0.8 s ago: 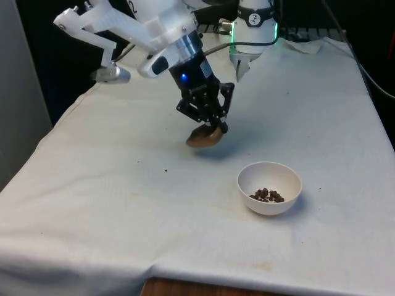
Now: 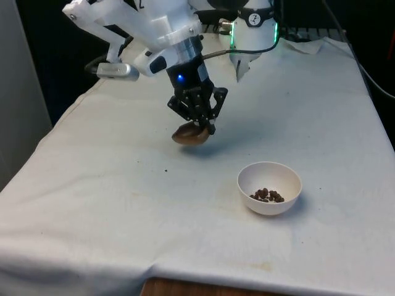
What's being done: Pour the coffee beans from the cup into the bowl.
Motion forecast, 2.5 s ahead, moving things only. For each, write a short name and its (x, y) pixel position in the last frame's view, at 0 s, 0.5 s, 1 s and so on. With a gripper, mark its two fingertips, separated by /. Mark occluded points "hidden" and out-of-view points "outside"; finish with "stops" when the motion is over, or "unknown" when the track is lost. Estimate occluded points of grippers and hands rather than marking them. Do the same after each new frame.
brown wooden cup: (191, 134) (184, 135) (179, 137) (176, 141) (178, 145) (184, 149)
robot gripper: (205, 134)/(212, 133) (198, 136)/(205, 136) (193, 139)/(200, 139) (190, 144)/(197, 144) (190, 147)/(201, 149) (184, 145)/(211, 150)

